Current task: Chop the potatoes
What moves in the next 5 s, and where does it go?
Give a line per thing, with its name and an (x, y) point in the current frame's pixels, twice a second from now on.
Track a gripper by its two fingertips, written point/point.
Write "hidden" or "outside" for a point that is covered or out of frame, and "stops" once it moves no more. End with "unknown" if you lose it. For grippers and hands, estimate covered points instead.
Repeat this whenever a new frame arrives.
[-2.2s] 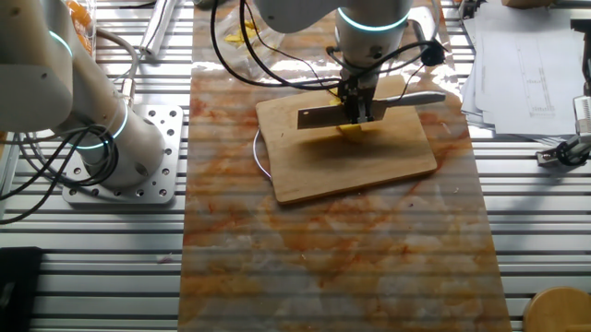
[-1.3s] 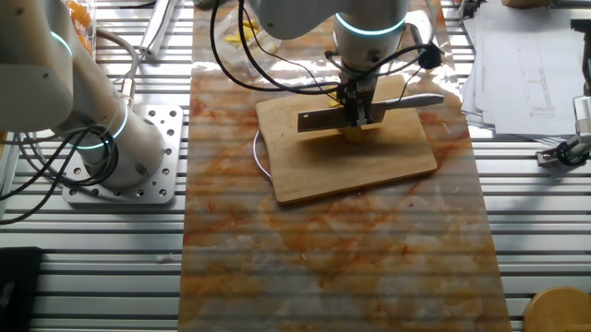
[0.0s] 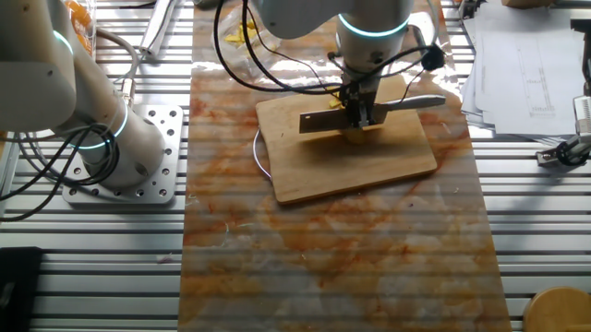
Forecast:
steel cleaver knife: (367, 114) (371, 113) (371, 118) (372, 113) (374, 119) (375, 121) (376, 119) (378, 116) (381, 115) stops
gripper: (353, 124)/(354, 124) (353, 120)/(353, 120) (357, 130)/(357, 130) (357, 122)/(357, 123) (362, 129)/(362, 129) (362, 131)/(363, 131) (362, 129)/(362, 129) (365, 132)/(365, 132) (368, 131)/(368, 132) (370, 117)/(370, 118) (370, 126)/(370, 126)

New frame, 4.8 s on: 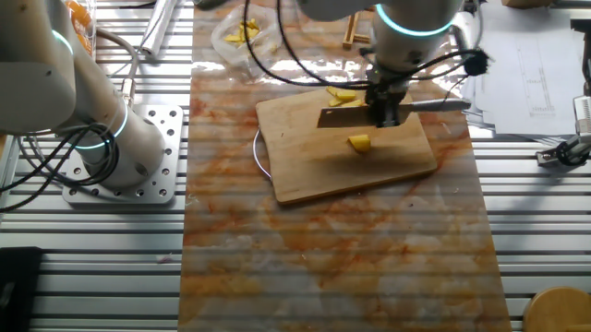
steel cleaver knife: (387, 113) (382, 120) (379, 125) (379, 125) (379, 126) (380, 127) (379, 126) (378, 123) stops
gripper: (373, 123)/(373, 123) (367, 129)/(367, 130) (363, 133)/(363, 133) (365, 134)/(365, 135) (365, 136)/(365, 136) (365, 137)/(365, 137) (365, 136)/(366, 137) (367, 125)/(367, 125) (366, 130)/(366, 131) stops

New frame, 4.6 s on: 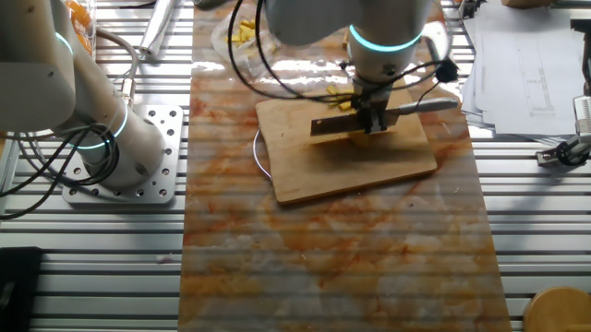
gripper: (364, 125)/(364, 125) (364, 130)/(364, 130) (364, 133)/(364, 134) (365, 135)/(366, 136) (364, 130)/(365, 131) (366, 134)/(367, 134) (365, 134)/(366, 134) (364, 136)/(365, 137) (364, 140)/(364, 141) (361, 133)/(362, 133) (363, 129)/(363, 129)

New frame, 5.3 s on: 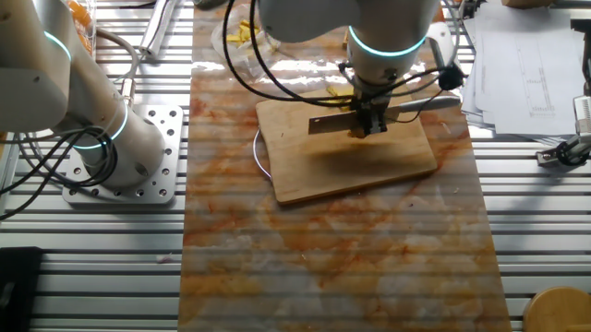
steel cleaver knife: (378, 116) (377, 112) (375, 112) (373, 105) (374, 107) (375, 111) (375, 112) (376, 114) (376, 115) (376, 118) (377, 121)
gripper: (365, 124)/(365, 124) (364, 120)/(364, 120) (362, 120)/(362, 121) (359, 111)/(359, 112) (360, 115)/(360, 116) (360, 118)/(360, 119) (361, 120)/(361, 120) (363, 123)/(363, 123) (362, 124)/(363, 125) (362, 130)/(362, 130) (363, 133)/(364, 134)

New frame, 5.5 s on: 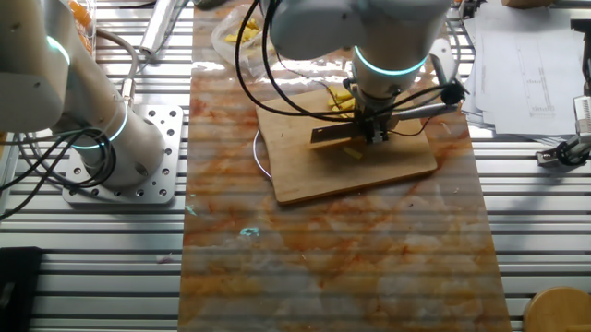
steel cleaver knife: (378, 125) (376, 123) (374, 119) (375, 122) (374, 124) (373, 126) (373, 120) (372, 110) (373, 110) (372, 112) (372, 106)
gripper: (364, 133)/(364, 134) (362, 133)/(363, 134) (357, 126)/(357, 126) (363, 132)/(363, 133) (361, 128)/(361, 128) (364, 135)/(364, 136) (360, 130)/(360, 130) (359, 119)/(359, 119) (360, 121)/(360, 121) (360, 121)/(360, 122) (359, 115)/(359, 116)

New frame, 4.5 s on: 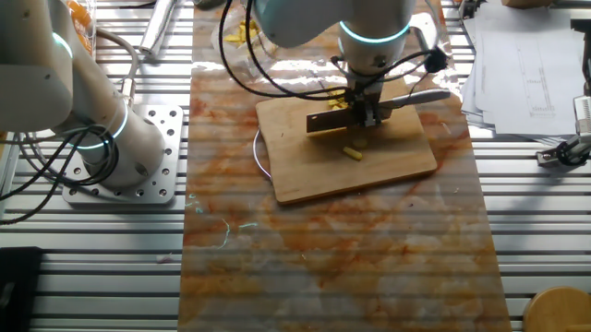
steel cleaver knife: (372, 112) (372, 106) (371, 105) (370, 106) (370, 110) (372, 114) (374, 111) (369, 102) (368, 87) (368, 73) (363, 70)
gripper: (360, 121)/(360, 122) (359, 115)/(359, 116) (358, 115)/(358, 116) (357, 116)/(357, 116) (357, 120)/(357, 120) (358, 124)/(358, 124) (356, 119)/(356, 119) (354, 110)/(354, 110) (355, 95)/(355, 95) (354, 81)/(354, 82) (349, 81)/(350, 81)

